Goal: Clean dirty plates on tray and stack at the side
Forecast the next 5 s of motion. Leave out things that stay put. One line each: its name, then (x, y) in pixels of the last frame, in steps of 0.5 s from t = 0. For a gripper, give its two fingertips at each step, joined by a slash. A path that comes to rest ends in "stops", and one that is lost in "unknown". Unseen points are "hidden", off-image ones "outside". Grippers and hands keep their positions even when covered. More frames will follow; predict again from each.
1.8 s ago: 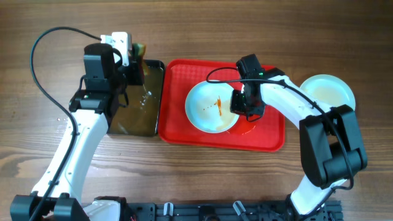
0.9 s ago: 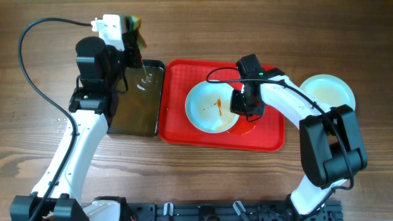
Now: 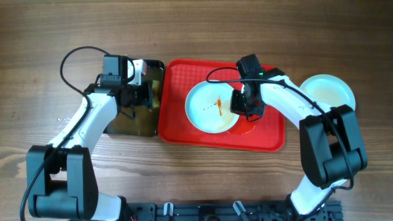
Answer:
green and yellow sponge: (153, 94) (202, 94) (225, 111) (215, 102) (192, 94) (147, 92) (211, 103) (185, 100) (158, 96) (145, 102) (145, 102)
robot's left gripper: (152, 93)/(153, 93) (204, 93)/(204, 93) (227, 111)/(227, 110) (211, 98)/(211, 98) (191, 93)/(191, 93) (144, 91)/(144, 91) (210, 101)/(210, 101) (191, 97)/(191, 97) (151, 78)/(151, 78) (133, 91)/(155, 89) (144, 91)/(144, 91)

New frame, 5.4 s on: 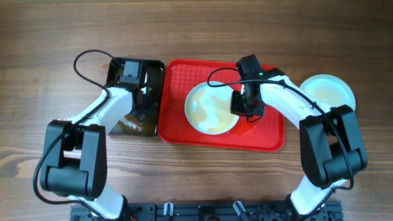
light blue plate: (212, 108) (212, 108) (212, 108) (208, 109) (219, 97) (233, 84) (245, 73) (257, 62) (297, 83) (326, 100) (326, 100)
robot's left gripper: (145, 106)/(145, 106) (136, 87)/(154, 86) (144, 94)/(153, 94) (134, 109)/(158, 108) (133, 109)/(158, 108) (133, 108)/(158, 107) (133, 108)/(158, 107) (133, 108)/(158, 107) (133, 109)/(158, 107) (133, 109)/(158, 107) (130, 94)/(159, 90)
robot's right gripper: (239, 113)/(239, 113) (239, 114)/(239, 114) (239, 114)/(239, 114) (234, 112)/(234, 112) (247, 93)/(247, 93) (265, 79)/(265, 79) (262, 62)/(263, 62) (264, 48)/(264, 48) (343, 88)/(343, 88) (350, 102)/(361, 116) (263, 92)/(289, 96)

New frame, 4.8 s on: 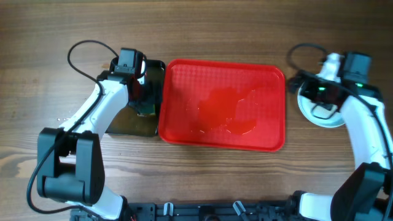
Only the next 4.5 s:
robot's left gripper: (132, 98)/(160, 96) (129, 102)/(159, 96) (123, 110)/(154, 104) (123, 110)/(155, 105) (123, 111)/(155, 105) (123, 111)/(155, 105) (123, 111)/(154, 106) (102, 116)/(132, 112) (103, 116)/(136, 117) (103, 116)/(136, 117)
robot's right gripper: (287, 83)/(312, 94) (261, 96)/(292, 96) (263, 106)/(295, 103) (269, 108)/(302, 103) (288, 107)/(326, 105) (277, 114)/(312, 110) stops

